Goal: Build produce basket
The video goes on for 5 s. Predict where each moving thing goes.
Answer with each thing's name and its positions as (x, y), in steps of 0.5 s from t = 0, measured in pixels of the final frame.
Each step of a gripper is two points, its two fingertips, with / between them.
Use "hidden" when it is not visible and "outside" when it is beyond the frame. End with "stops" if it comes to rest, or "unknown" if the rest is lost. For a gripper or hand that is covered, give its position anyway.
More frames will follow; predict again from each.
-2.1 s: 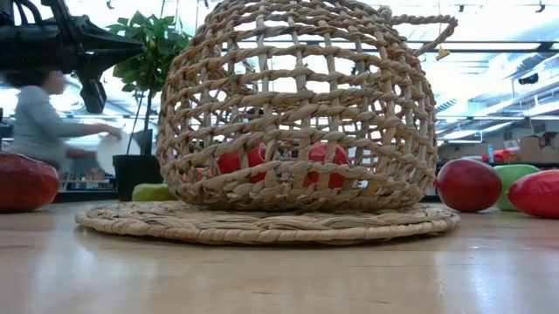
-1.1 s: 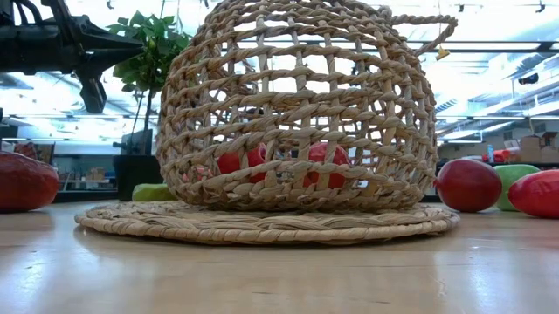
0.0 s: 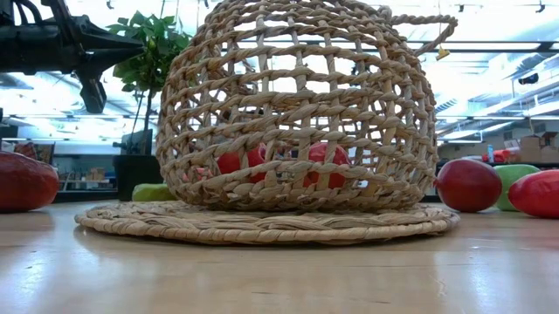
yellow toy vegetable: hidden (279, 7) (276, 22) (281, 61) (286, 91) (298, 107) (287, 159) (284, 171) stops
red apple: (243, 166) (243, 166) (243, 166) (243, 166) (243, 166) (243, 166) (230, 163) (225, 163) (238, 164) (227, 163) (229, 164)
red apple: (326, 167) (326, 167) (326, 167) (326, 167) (326, 167) (326, 167) (344, 167) (369, 164) stops
robot's right gripper: outside outside/(269, 5) (262, 15)/(257, 22) (276, 69)/(267, 71) (285, 106)/(273, 106) (295, 120)/(285, 123) (291, 100)/(282, 104) (299, 26)/(303, 42) (336, 10)/(347, 33) outside/(372, 18) outside

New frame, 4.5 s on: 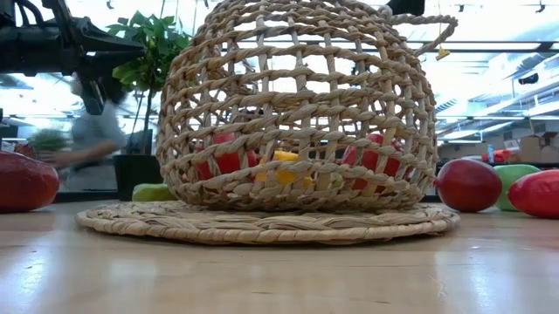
robot's right gripper: outside/(372, 18) outside outside outside/(430, 3) outside/(456, 17) (468, 7)/(463, 41) (446, 75)/(452, 88) (398, 117)/(411, 129) (339, 129)/(349, 141) (313, 149)/(322, 161) (315, 180)/(321, 185)

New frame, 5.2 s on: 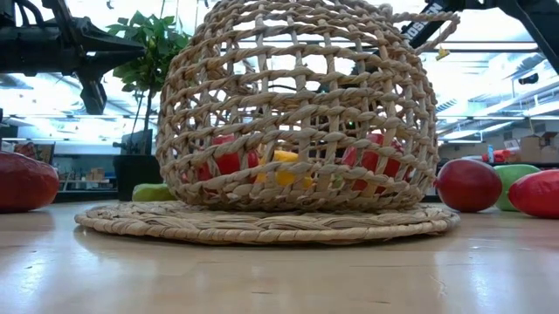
green pear: (330, 181) (330, 181) (331, 170) (331, 125) (339, 68) (367, 57) (375, 50) (383, 43) hidden hidden hidden
robot's right gripper: (316, 181)/(322, 185) (320, 182)/(325, 186) (324, 163)/(330, 168) (322, 114)/(327, 124) (320, 29)/(321, 52) outside outside outside outside outside outside

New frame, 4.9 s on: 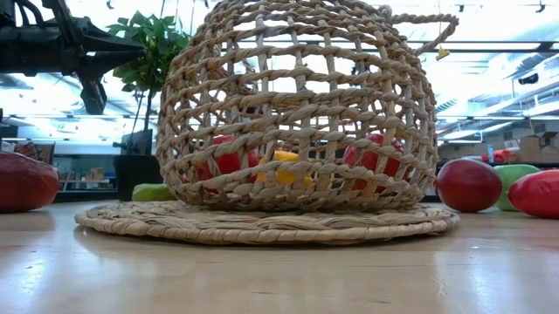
green pear: hidden (285, 7) (286, 20) (293, 36) (303, 61) (306, 115) (308, 158) (310, 164) stops
robot's right gripper: outside outside (270, 0)/(277, 6) (272, 8)/(285, 42) (293, 33)/(306, 69) (292, 60)/(296, 96) (295, 91)/(298, 128) (309, 24)/(307, 67) outside outside outside/(519, 17)

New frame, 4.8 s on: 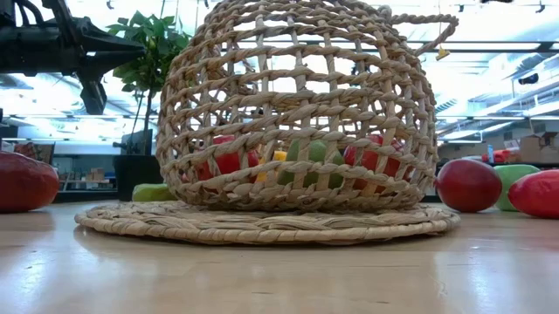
oblong red toy vegetable: (543, 194) (543, 194) (543, 194) (543, 194) (543, 194) (545, 194) (552, 166) (556, 54) hidden hidden hidden
robot's right gripper: outside/(485, 3) outside/(557, 41) outside outside outside/(539, 172) outside outside outside outside outside outside

